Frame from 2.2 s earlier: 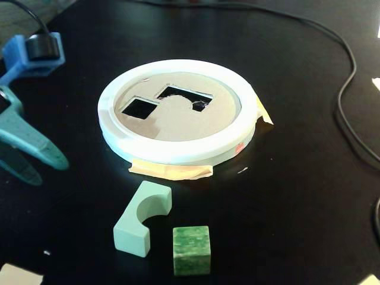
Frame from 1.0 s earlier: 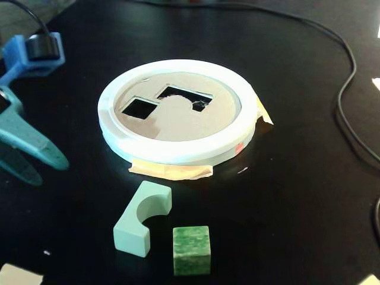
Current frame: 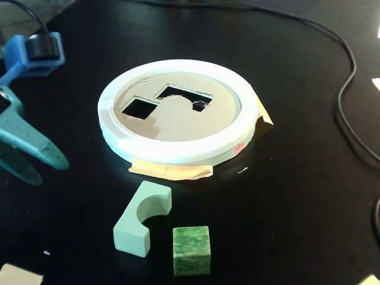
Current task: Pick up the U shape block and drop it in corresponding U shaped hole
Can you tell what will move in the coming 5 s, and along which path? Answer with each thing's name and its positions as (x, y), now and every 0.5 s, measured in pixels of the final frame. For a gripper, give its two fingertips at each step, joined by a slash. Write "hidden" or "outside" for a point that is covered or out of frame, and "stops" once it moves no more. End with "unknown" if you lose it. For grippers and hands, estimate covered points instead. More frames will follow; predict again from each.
mint green U-shaped block: (140, 218) (140, 218) (140, 218) (140, 218) (140, 218) (131, 215) (114, 209) (107, 206) (97, 187) (96, 127) (129, 77)
gripper: (51, 198)/(22, 196) (53, 194)/(24, 194) (48, 163)/(12, 159) (76, 192)/(28, 167) (91, 196)/(41, 170) (88, 198)/(41, 173) (88, 199)/(78, 194) (88, 198)/(82, 195) (85, 197)/(85, 197) (68, 135)/(68, 135) (125, 88)/(125, 88)

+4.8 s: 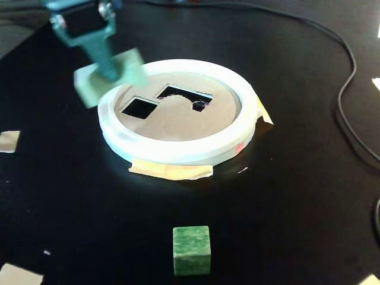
mint green U-shaped block: (110, 77) (157, 78) (184, 79) (184, 85) (185, 87) (179, 91) stops
gripper: (89, 93)/(89, 93) (145, 91)/(145, 91) (173, 89)/(173, 89) (169, 98)/(169, 98) (169, 97)/(169, 97) (159, 101)/(159, 101) (166, 102)/(167, 100) (176, 93)/(183, 67) (137, 58)/(133, 34) (129, 61)/(96, 47) (149, 65)/(114, 56)

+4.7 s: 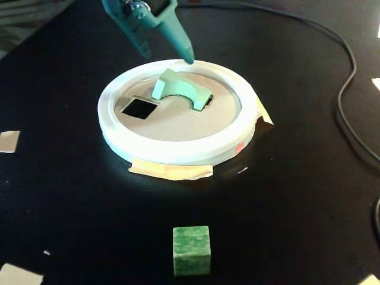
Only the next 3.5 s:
gripper: (144, 66)/(108, 56) (149, 79)/(115, 70) (157, 97)/(123, 89) (168, 93)/(134, 88) (166, 110)/(131, 105) (170, 98)/(135, 95) (157, 92)/(121, 87) (96, 111)/(54, 107)

